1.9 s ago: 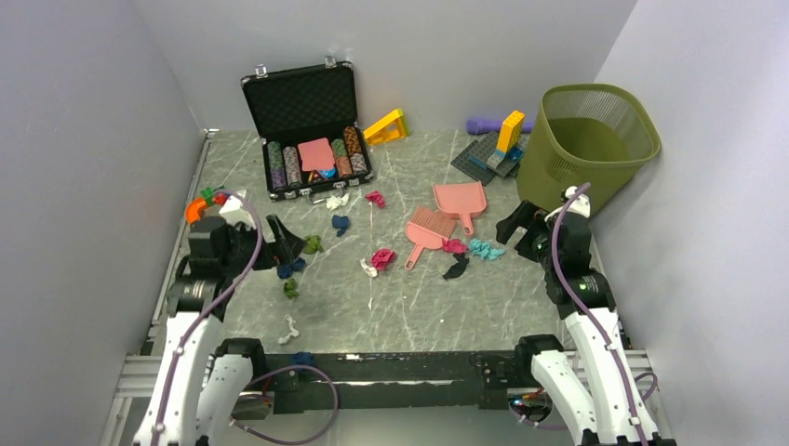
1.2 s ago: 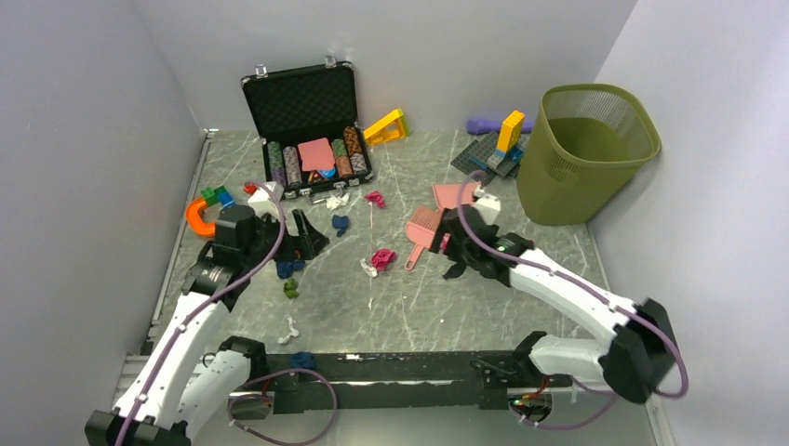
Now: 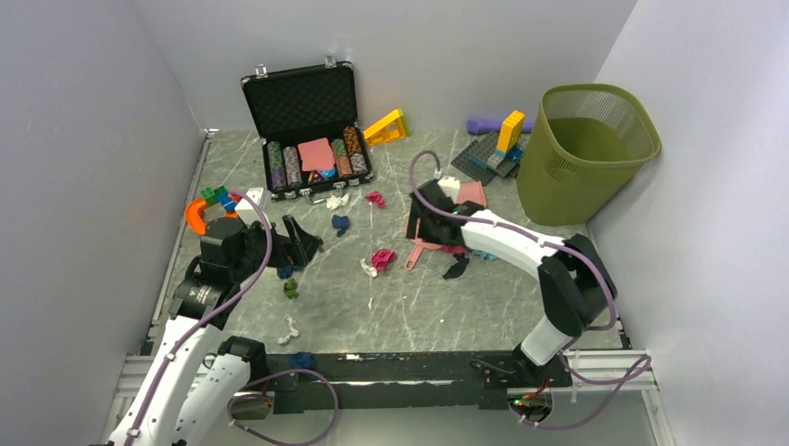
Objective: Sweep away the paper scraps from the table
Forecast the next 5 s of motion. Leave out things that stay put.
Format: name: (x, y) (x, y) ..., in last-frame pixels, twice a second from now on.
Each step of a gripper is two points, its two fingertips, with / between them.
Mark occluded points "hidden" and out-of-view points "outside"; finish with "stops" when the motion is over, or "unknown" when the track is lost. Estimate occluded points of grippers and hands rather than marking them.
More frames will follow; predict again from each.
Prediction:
pink hand brush: (427, 233) (424, 233) (422, 232) (419, 230) (418, 230) (418, 230) (418, 230) (409, 223) (395, 219) stops
robot's left gripper: (291, 239)/(321, 240) (291, 239)/(321, 240) (293, 239)/(322, 240) (325, 241)/(353, 246) (317, 238)/(347, 243) (309, 242)/(341, 245) (308, 242)/(340, 245) (324, 241)/(353, 245) (356, 244)/(380, 247) (366, 250)/(385, 251) (378, 249)/(379, 249)
robot's right gripper: (415, 232)/(443, 237) (414, 244)/(435, 251) (419, 244)/(421, 245) (417, 223)/(422, 225) (408, 235)/(427, 241) (408, 242)/(426, 246) (415, 245)/(421, 247) (407, 234)/(413, 237) (392, 237)/(397, 241) (385, 233)/(390, 237) (376, 230)/(401, 252)

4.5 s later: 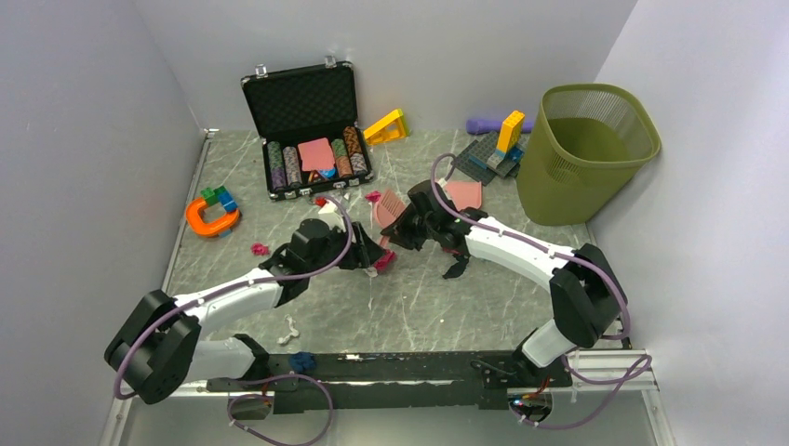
pink hand brush: (390, 216) (389, 219) (376, 229) (390, 235) (400, 242) (405, 246) (404, 250) (408, 248) (396, 244) (391, 239) (387, 239)
robot's left gripper: (367, 251)/(385, 251) (376, 249)/(377, 249) (352, 255)/(353, 255) (361, 259)/(361, 259) (367, 263)/(367, 263) (370, 264)/(370, 264) (367, 260)/(370, 262) (356, 247)/(363, 250) (359, 240)/(361, 240) stops
robot's right gripper: (384, 233)/(390, 238) (378, 231)/(404, 253) (425, 223)/(451, 232) (409, 235)/(423, 233) (407, 235)/(404, 232) (397, 247)/(396, 245) (394, 247)/(395, 246) (398, 243)/(398, 243) (386, 241)/(386, 241) (381, 233)/(382, 233) (378, 231)/(379, 231)

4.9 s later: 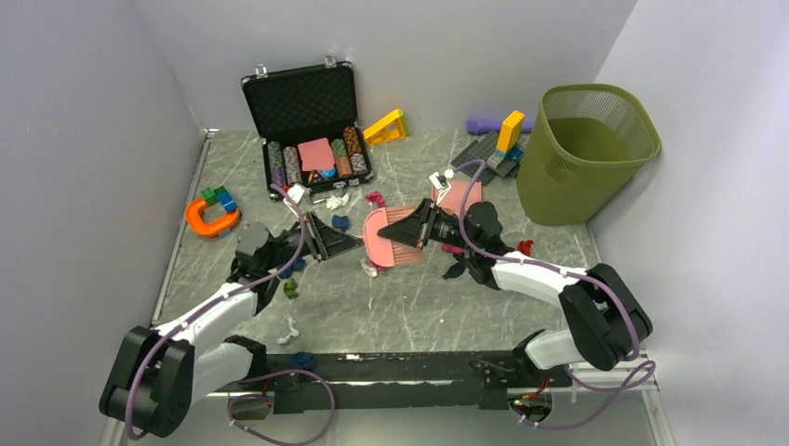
pink hand brush: (388, 238) (380, 244) (324, 228) (290, 235) (276, 235) (273, 234) (272, 234) hidden (244, 241) (269, 255) (273, 287)
pink dustpan: (457, 201) (457, 201) (457, 201) (457, 201) (457, 201) (457, 200) (457, 198) (447, 198) (444, 198) stops
green paper scrap: hidden hidden (312, 244) (312, 244) (310, 244) (309, 244) (309, 244) (309, 244) (309, 244) (324, 242) (332, 241)
dark blue paper scrap: (284, 269) (284, 269) (284, 269) (284, 269) (284, 269) (284, 269) (284, 269) (284, 269) (284, 269) (305, 269) (312, 269)
dark blue paper scrap: (297, 264) (297, 264) (297, 264) (297, 264) (297, 264) (297, 264) (297, 264) (297, 264) (297, 264) (318, 264) (328, 264)
small magenta paper scrap: hidden hidden (260, 249) hidden hidden hidden hidden (260, 249) (260, 249) (294, 252) (311, 254)
robot's left gripper: (363, 242)/(363, 242) (357, 246)/(357, 246) (313, 231)/(314, 231) (281, 241)/(283, 241) (268, 239)/(270, 238) (268, 241)/(270, 241) (268, 241)/(270, 240) (256, 241)/(258, 241) (241, 234)/(243, 234) (305, 238)/(307, 238) (268, 282)/(271, 282)
robot's right gripper: (378, 231)/(379, 231) (381, 233)/(394, 229) (426, 214)/(458, 217) (476, 220)/(512, 229) (464, 213)/(494, 218) (444, 218)/(464, 220) (452, 216)/(460, 217) (446, 215)/(455, 214) (450, 224)/(460, 224) stops

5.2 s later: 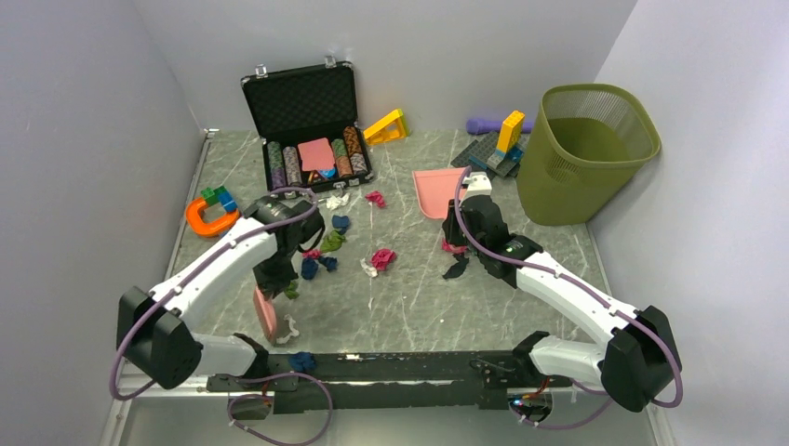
pink hand brush: (266, 310) (299, 304) (298, 305) (290, 335) (303, 339) (303, 293) (309, 276) (328, 259) (378, 224) (486, 236) (502, 250)
pink dustpan: (440, 196) (438, 198) (436, 199) (434, 201) (434, 201) (434, 199) (435, 202) (454, 200) (507, 188) (560, 179) (568, 179)
small green paper scrap: (291, 287) hidden hidden (296, 285) hidden (295, 285) (310, 282) (328, 276) (339, 267) (339, 267) hidden
dark blue paper scrap: (309, 269) hidden hidden (309, 269) (309, 269) (310, 269) (320, 265) (332, 259) (343, 250) hidden hidden
dark blue paper scrap: (328, 264) (328, 264) (328, 264) (328, 264) (328, 264) (328, 263) (331, 262) (339, 260) (351, 256) (351, 256) hidden
blue paper scrap: (301, 361) (301, 361) (301, 361) (302, 361) (307, 359) (327, 303) (334, 286) (336, 288) stops
curled white paper scrap: (290, 331) (313, 316) (322, 307) (322, 307) (322, 307) (335, 277) (337, 268) (341, 267) (354, 264) (354, 264) hidden
robot's left gripper: (268, 297)/(270, 297) (315, 270)/(317, 269) (296, 286)/(298, 285) (283, 329)/(285, 328) (303, 318)/(305, 317) (303, 258)/(305, 257) (274, 259)/(276, 259) (334, 235)/(336, 235) (373, 216)/(375, 216) (480, 222)/(482, 222) (512, 237)/(513, 237)
robot's right gripper: (446, 224)/(455, 223) (445, 225)/(454, 224) (444, 228)/(452, 227) (441, 228)/(450, 227) (441, 228)/(450, 227) (441, 226)/(450, 225) (442, 226)/(451, 225) (448, 232)/(457, 231) (496, 214)/(506, 217) (537, 208)/(547, 213) (541, 207)/(551, 214)

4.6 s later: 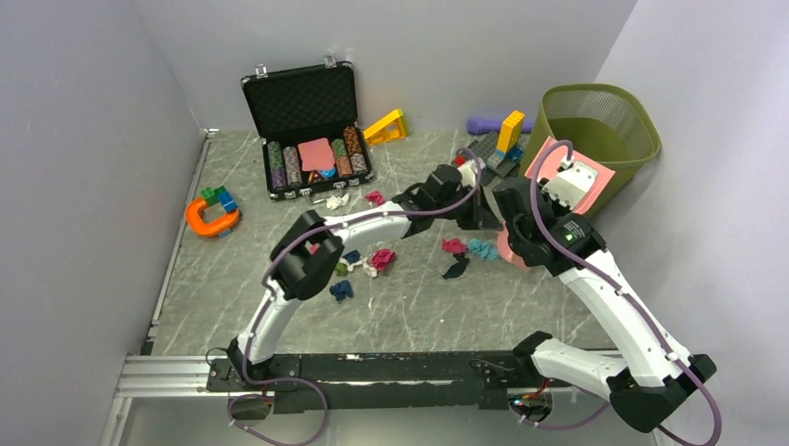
pink hand brush: (507, 244) (501, 252) (425, 253) (436, 239) (395, 248) (346, 224) (295, 223) (310, 241) (314, 245) (308, 244) (307, 246)
pink dustpan: (568, 179) (568, 179) (538, 184) (513, 186) (496, 199) (457, 231) (421, 290) (396, 305) (389, 293) (387, 277) (402, 227)
green paper scrap: hidden hidden hidden (330, 239) (330, 237) (329, 237) (329, 236) (335, 236) (345, 239) (357, 241) (362, 243)
small green paper scrap: (339, 267) hidden (339, 267) (339, 267) (329, 270) (323, 275) (322, 276) (322, 276) (329, 292) (338, 313) (343, 323)
dark blue paper scrap: hidden hidden (343, 250) (343, 250) (336, 250) (332, 250) (332, 250) (337, 250) hidden hidden (362, 266)
dark blue paper scrap: (351, 256) hidden (351, 256) (351, 256) (344, 255) (340, 255) (339, 255) (341, 256) (353, 258) (368, 261) (393, 222)
blue paper scrap: (341, 290) (341, 290) (341, 290) (341, 290) (341, 290) (341, 290) (341, 290) (341, 290) (346, 302) (353, 320) (356, 328)
curled white paper scrap: (354, 264) hidden (354, 264) (354, 264) (341, 265) (333, 265) (332, 265) (334, 267) (354, 274) (380, 283) (407, 245)
small white paper scrap: (369, 267) (369, 267) (369, 267) (369, 267) (358, 271) (353, 273) (353, 274) (353, 274) hidden hidden (394, 189)
large magenta paper scrap: (383, 259) (383, 259) (381, 259) (381, 259) (363, 259) (356, 260) (355, 260) (356, 261) (369, 260) (385, 258) (411, 217)
pink paper scrap: (454, 246) (454, 246) hidden (404, 239) (382, 240) stops
black paper scrap: (456, 267) (456, 267) hidden (402, 270) (380, 273) (373, 273) (372, 272) (372, 271) hidden hidden hidden
light blue paper scrap: (480, 248) (478, 249) hidden (411, 250) hidden (369, 253) (369, 253) (370, 252) hidden hidden (381, 256)
small light blue paper scrap: (492, 253) hidden (422, 217) hidden (417, 218) stops
red paper scrap: hidden hidden (427, 254) (425, 256) hidden (396, 256) (401, 254) hidden hidden hidden (407, 255)
small magenta paper scrap: (317, 249) hidden (318, 251) (318, 251) (316, 249) (316, 248) (316, 248) (322, 249) (328, 260) (333, 274) (335, 281)
robot's left gripper: (501, 228)/(502, 228) (496, 243)/(498, 243) (401, 243)/(403, 243) (429, 226)/(431, 226) (398, 233)/(400, 233) (351, 201)/(353, 202) (291, 204)/(293, 204) (319, 230)/(321, 230) (347, 245)/(349, 246) (310, 230)/(312, 231) (302, 235)/(304, 235)
robot's right gripper: (540, 207)/(550, 213) (541, 207)/(551, 213) (518, 217)/(528, 221) (502, 220)/(512, 223) (496, 227)/(506, 230) (464, 253)/(474, 253) (436, 313)/(444, 308) (421, 321)/(428, 315) (400, 300)/(407, 294) (407, 302)/(414, 295) (415, 266)/(423, 260)

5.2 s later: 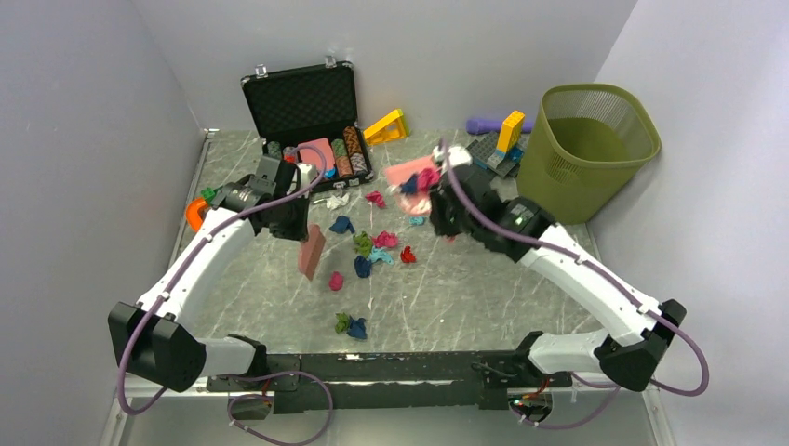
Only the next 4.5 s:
pink hand brush: (309, 249) (315, 254) (316, 258) (315, 258) (310, 251) (307, 240) (303, 234) (304, 233) (357, 276) (363, 312)
pink dustpan: (417, 187) (497, 126) (575, 104) (595, 82) (586, 76) (528, 80) (456, 181) (462, 213) stops
dark blue paper scrap: (409, 185) (492, 122) (583, 99) (605, 92) hidden hidden hidden hidden hidden hidden
curled white paper scrap: (422, 206) (496, 139) (588, 107) hidden hidden hidden hidden hidden hidden hidden
small white paper scrap: (394, 189) (481, 119) (588, 104) hidden hidden hidden hidden hidden hidden hidden
large magenta paper scrap: (427, 179) (508, 123) (587, 113) hidden hidden hidden hidden hidden hidden hidden
robot's left gripper: (305, 237)/(307, 238) (311, 245)/(312, 245) (311, 247)/(313, 247) (309, 247)/(310, 247) (304, 241)/(306, 241) (300, 234)/(301, 235) (295, 230)/(296, 230) (293, 230)/(295, 230) (346, 265)/(347, 266) (365, 316)/(366, 318)
robot's right gripper: (434, 218)/(444, 215) (508, 149)/(518, 152) (576, 119)/(579, 128) (584, 103)/(578, 110) (580, 104)/(576, 111) (506, 115)/(509, 118) (453, 210)/(459, 211) (461, 240)/(469, 241) stops

